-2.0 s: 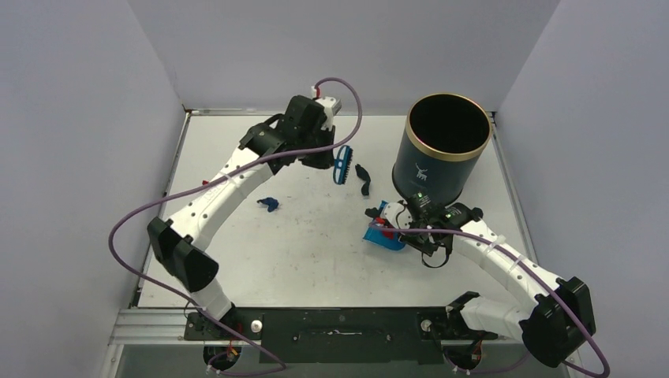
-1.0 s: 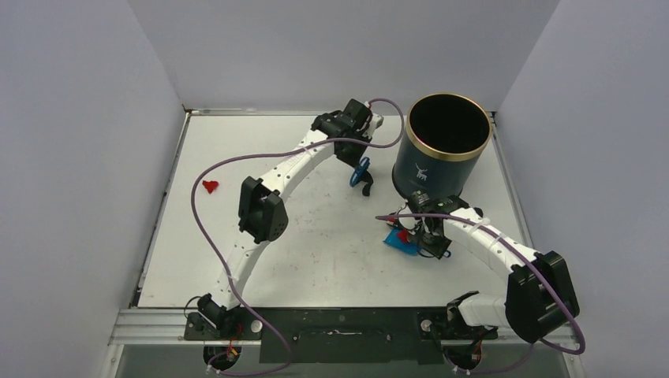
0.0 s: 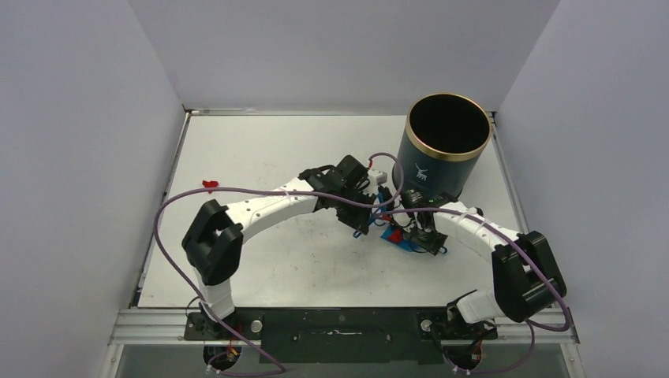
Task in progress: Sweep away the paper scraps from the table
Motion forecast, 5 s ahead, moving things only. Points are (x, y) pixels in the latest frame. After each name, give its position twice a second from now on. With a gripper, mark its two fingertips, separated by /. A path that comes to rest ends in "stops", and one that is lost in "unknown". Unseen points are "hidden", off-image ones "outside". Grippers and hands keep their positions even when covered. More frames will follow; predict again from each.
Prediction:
blue hand brush: (371, 214) (356, 219) (354, 228) (360, 239) (371, 229) (372, 215) stops
red paper ball: (396, 236) (404, 242) (409, 244) stops
robot's left gripper: (364, 231)/(367, 232) (341, 230)/(343, 231) (338, 257)/(340, 259) (347, 261)/(348, 262) (353, 244)/(357, 247) (351, 228)/(355, 232) (346, 215)/(352, 220) (347, 213)/(353, 218) (348, 209)/(351, 212) (335, 199)/(339, 202) (345, 210)/(345, 212)
robot's right gripper: (436, 251)/(440, 245) (426, 254)/(440, 228) (388, 240)/(395, 212) (375, 244)/(374, 230) (383, 235)/(383, 233) (386, 223)/(386, 221) stops

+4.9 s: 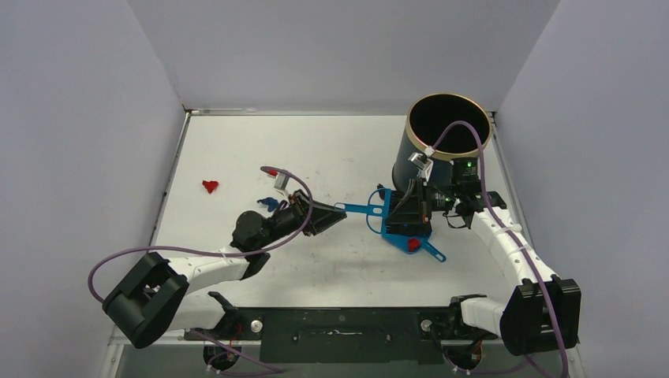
blue hand brush: (373, 211) (373, 211) (365, 222) (357, 248) (353, 255) (352, 257) (352, 262) (345, 253) (330, 235) (324, 228) (327, 206)
robot's left gripper: (345, 210)/(346, 212) (343, 208)/(344, 210) (336, 213)/(337, 214) (326, 245)/(326, 246) (330, 239)/(331, 240) (330, 240)/(333, 245) (330, 247)/(331, 249) (324, 244)/(325, 246) (305, 227)/(307, 229) (300, 223)/(303, 224) (300, 211)/(303, 212)
robot's right gripper: (385, 220)/(385, 219) (385, 220)/(385, 219) (384, 223)/(384, 217) (370, 253)/(369, 227) (368, 254)/(367, 249) (369, 263)/(368, 259) (369, 264)/(368, 261) (390, 244)/(396, 219) (439, 261)/(451, 236) (433, 261)/(443, 239) (433, 261)/(436, 253)

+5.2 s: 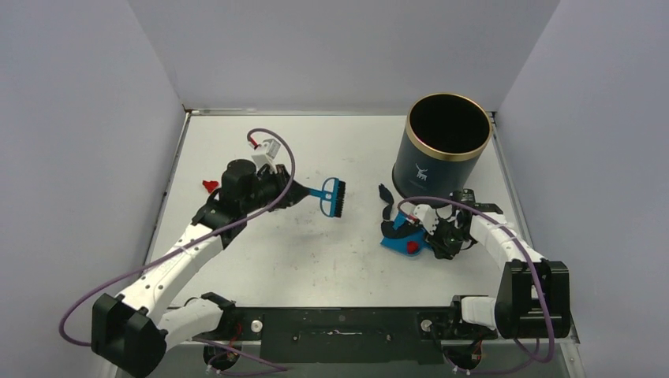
blue hand brush: (328, 196) (347, 181) (368, 173) (373, 189) (372, 200) (352, 199) (353, 231) (379, 243) (379, 228) (360, 219) (322, 220)
blue dustpan: (407, 237) (413, 236) (419, 239) (419, 241) (413, 247) (413, 254) (412, 255) (408, 257) (404, 252) (398, 244) (391, 229)
red paper ball: (412, 246) (419, 244) (425, 247) (426, 249) (419, 254) (419, 262) (418, 263) (414, 264) (410, 260) (405, 252) (398, 239)
twisted black paper strip: (387, 200) (387, 201) (387, 201) (390, 209) (389, 227) (387, 240) (388, 243) (395, 251) (395, 245) (388, 237) (379, 217)
curved black paper strip: (400, 230) (399, 227) (399, 228) (396, 230) (394, 247) (395, 260) (395, 261) (393, 259) (391, 255) (388, 247) (383, 232)
robot's left gripper: (307, 190)/(309, 190) (338, 150)/(341, 150) (357, 159)/(359, 158) (359, 176)/(361, 175) (361, 191)/(363, 191) (338, 181)/(341, 182) (348, 220)/(351, 221) (376, 224)/(379, 224) (374, 211)/(376, 212) (356, 201)/(359, 202) (302, 205)/(305, 206)
robot's right gripper: (437, 255)/(439, 249) (444, 256)/(447, 250) (453, 258)/(456, 253) (453, 260)/(457, 254) (447, 263)/(450, 257) (449, 269)/(452, 262) (448, 269)/(450, 262) (443, 270)/(445, 264) (438, 266)/(440, 259) (432, 260)/(435, 253) (424, 243)/(427, 236)

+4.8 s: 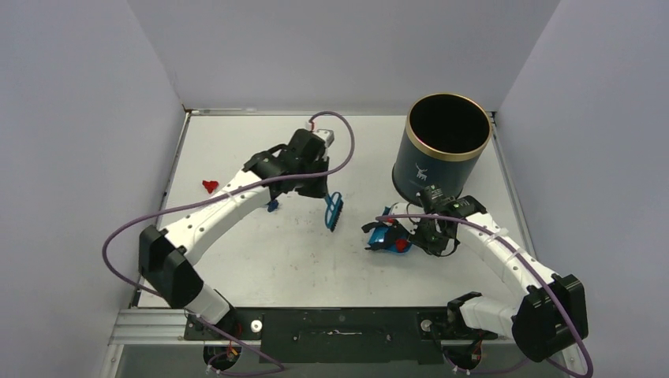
blue hand brush: (332, 208) (304, 241) (306, 241) (313, 238) (315, 237) (316, 236) (316, 236) (317, 236) (313, 234) hidden hidden
blue dustpan: (393, 235) (387, 219) (375, 183) (380, 155) (415, 119) (450, 110) (454, 112) (468, 109) (451, 98) (418, 137) (384, 194)
red paper ball: (400, 244) (395, 230) (383, 196) (387, 169) (418, 134) (456, 124) hidden hidden hidden hidden hidden
twisted black paper strip: (380, 224) (375, 206) (363, 169) (370, 139) (406, 102) (442, 101) hidden hidden hidden hidden hidden
curved black paper strip: (386, 239) (380, 221) (365, 185) (370, 156) (403, 119) (438, 112) hidden hidden hidden hidden hidden
robot's left gripper: (323, 193)/(326, 193) (292, 229)/(295, 230) (294, 232)/(296, 233) (297, 227)/(300, 228) (299, 227)/(301, 228) (299, 227)/(301, 229) (299, 228)/(302, 229) (299, 229)/(301, 230) (298, 228)/(301, 230) (265, 195)/(269, 196) (217, 159)/(220, 159)
robot's right gripper: (428, 251)/(430, 245) (421, 239)/(423, 232) (408, 208)/(412, 201) (407, 186)/(411, 179) (443, 149)/(448, 142) (486, 140)/(493, 134) (509, 137)/(514, 129) (505, 130)/(507, 121) (501, 121)/(506, 112) (429, 205)/(431, 198) (403, 243)/(403, 236)

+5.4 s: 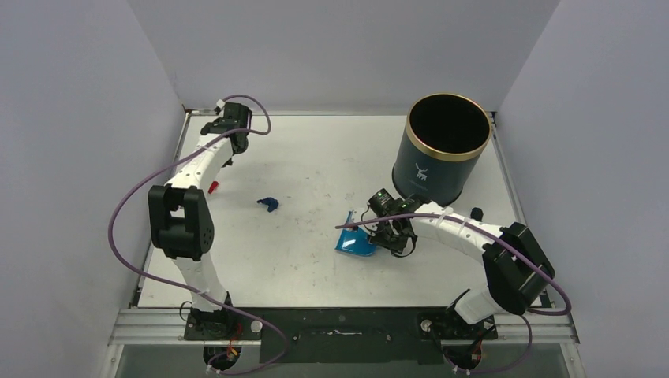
blue hand brush: hidden (247, 191) (271, 196) (294, 201) (287, 202) (291, 205) (295, 205) (296, 204) (302, 204) (317, 208) (336, 208)
blue dustpan: (359, 238) (359, 238) (360, 237) (358, 236) (350, 228) (348, 227) (347, 227) (347, 227) (348, 230) (348, 233) (352, 226)
red paper scrap: (210, 186) (234, 188) (277, 197) (310, 206) (310, 207) (310, 207) (310, 207) (310, 207) (315, 208) (320, 210) hidden
dark blue paper scrap: (269, 204) (269, 204) (287, 211) (310, 220) (311, 220) (311, 220) (311, 220) (311, 220) (314, 221) (327, 226) (354, 230)
robot's left gripper: (203, 164)/(206, 165) (239, 168)/(242, 169) (280, 182)/(282, 183) (294, 186)/(297, 187) (286, 185)/(289, 186) (289, 190)/(292, 191) (293, 190)/(296, 191) (294, 189)/(297, 190) (293, 190)/(296, 190) (315, 197)/(318, 198) (326, 199)/(328, 199)
robot's right gripper: (393, 250)/(395, 243) (392, 254)/(395, 242) (401, 260)/(407, 242) (399, 260)/(400, 254) (402, 241)/(402, 238) (394, 252)/(401, 227) (382, 249)/(386, 232) (380, 241)/(381, 237) (387, 241)/(388, 235) (384, 243)/(385, 237) (392, 245)/(394, 239)

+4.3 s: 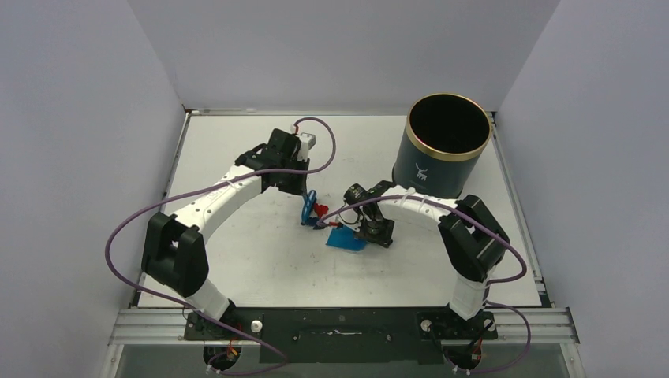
blue hand brush: (308, 205) (336, 215) (336, 193) (318, 191) (339, 216) (408, 231) (462, 228) (479, 217) (449, 214) (389, 221) (380, 206)
blue dustpan: (348, 233) (348, 233) (361, 211) (374, 205) (389, 180) (429, 145) (443, 132) (444, 132) (443, 138) (441, 143) (440, 144)
red paper scrap: (320, 210) hidden (365, 208) (378, 205) (399, 183) (436, 152) (452, 141) (453, 142) (451, 149) (450, 153) (447, 155)
dark blue paper scrap: (318, 222) (348, 235) (367, 220) (379, 214) (394, 191) (430, 160) (442, 150) (443, 150) (441, 156) (439, 159) (438, 161)
small black paper ball: hidden hidden hidden hidden hidden (477, 215) (477, 215) (476, 216) (456, 218) (407, 223) (390, 213)
robot's left gripper: (303, 192)/(306, 192) (327, 202)/(329, 203) (318, 179)/(321, 180) (296, 186)/(299, 186) (315, 207)/(317, 207) (391, 221)/(394, 222) (449, 227)/(451, 228) (465, 212)/(467, 212) (443, 210)/(445, 209) (373, 223)/(376, 221) (359, 192)/(362, 191)
robot's right gripper: (386, 245)/(388, 239) (386, 245)/(387, 239) (400, 234)/(403, 228) (410, 236)/(413, 229) (423, 204)/(426, 197) (451, 186)/(455, 181) (458, 174)/(464, 170) (457, 178)/(463, 174) (455, 185)/(461, 181) (455, 188)/(461, 184) (456, 195)/(462, 191)

